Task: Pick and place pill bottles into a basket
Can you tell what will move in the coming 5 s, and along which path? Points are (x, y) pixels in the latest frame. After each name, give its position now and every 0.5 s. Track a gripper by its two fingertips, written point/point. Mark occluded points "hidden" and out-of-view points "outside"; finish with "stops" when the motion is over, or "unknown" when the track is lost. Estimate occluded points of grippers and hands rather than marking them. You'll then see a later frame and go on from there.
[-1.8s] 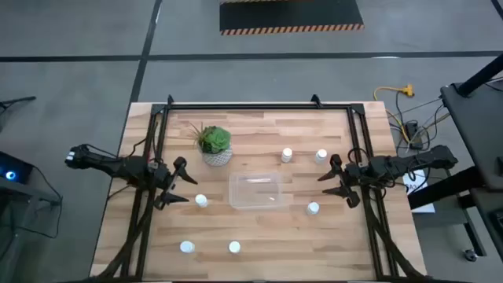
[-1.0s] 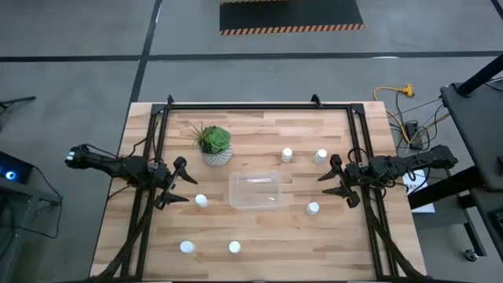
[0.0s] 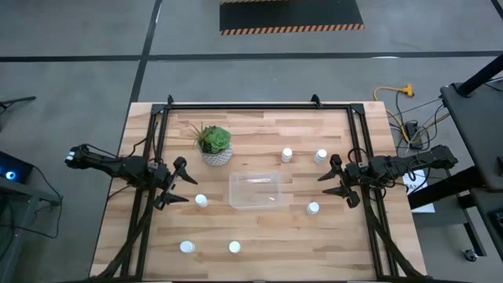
robot's right gripper: (322, 191)/(318, 181) (322, 191)/(318, 181) (322, 191)/(318, 181) (322, 191)/(318, 181) (324, 189)/(319, 179) (392, 126)/(380, 120) (376, 131)/(370, 117) (348, 159)/(346, 146) (332, 175)/(331, 163) (326, 199)/(322, 188) (321, 206)/(316, 195)

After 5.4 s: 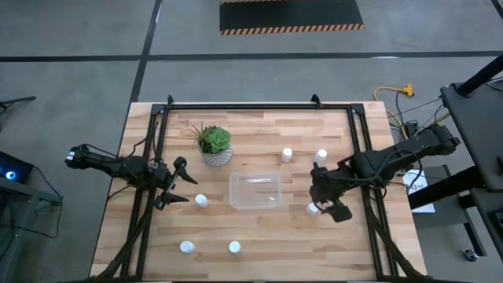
robot's right gripper: (322, 213)/(315, 198) (320, 217)/(309, 198) (317, 217)/(307, 198) (315, 217)/(305, 199) (315, 217)/(306, 199) (313, 214)/(307, 202) (312, 212)/(309, 205) (313, 210)/(310, 203) (307, 203)/(305, 195) (288, 199)/(287, 191) (271, 199)/(270, 190)

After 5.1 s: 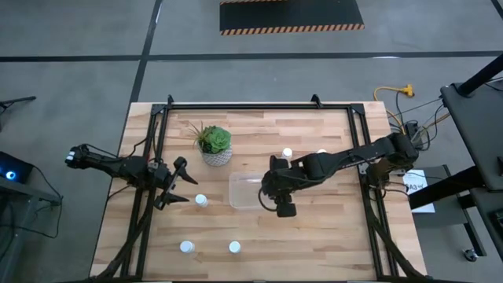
robot's right gripper: (271, 197)/(270, 189) (272, 197)/(271, 189) (271, 201)/(270, 194) (272, 203)/(271, 195) (276, 204)/(275, 195) (273, 205)/(272, 195) (272, 195)/(271, 182) (284, 183)/(283, 165) (294, 180)/(293, 162) (315, 171)/(315, 155) (320, 165)/(321, 149)

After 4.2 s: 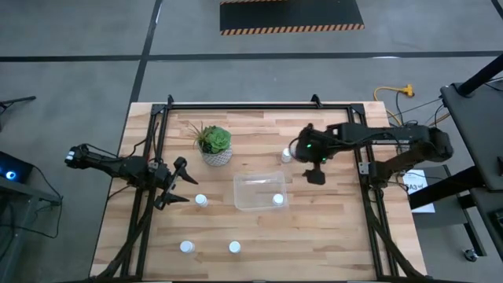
white pill bottle: hidden hidden hidden (321, 156) (321, 156) (321, 156) (320, 156) (320, 156) (318, 157) (311, 157) (303, 158)
robot's right gripper: (302, 176)/(301, 159) (319, 169)/(319, 153) (318, 159)/(320, 144) (315, 156)/(318, 142) (316, 159)/(319, 146) (317, 159)/(320, 147) (317, 162)/(320, 149) (317, 163)/(320, 151) (318, 159)/(319, 153) (319, 155)/(321, 149) (309, 150)/(310, 143)

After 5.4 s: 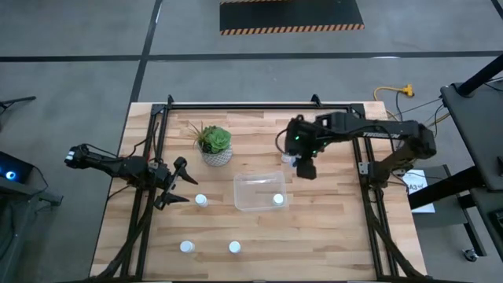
white pill bottle: (295, 160) hidden hidden hidden hidden hidden (274, 185) stops
robot's right gripper: (294, 165)/(294, 157) (278, 180)/(277, 173) (277, 187)/(276, 180) (275, 189)/(274, 181) (276, 186)/(274, 179) (277, 186)/(276, 178) (278, 187)/(276, 177) (278, 186)/(276, 175) (276, 170)/(275, 159) (277, 162)/(277, 152) (276, 164)/(276, 154)

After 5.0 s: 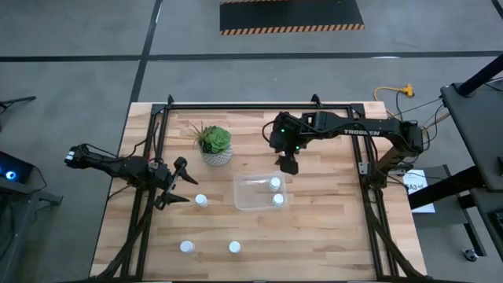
robot's right gripper: (276, 164)/(276, 154) (271, 165)/(273, 150) (282, 166)/(282, 148) (287, 160)/(288, 143) (285, 161)/(285, 144) (284, 162)/(285, 146) (285, 158)/(287, 144) (285, 158)/(286, 147) (285, 157)/(286, 149) (285, 156)/(286, 150) (283, 152)/(283, 146)

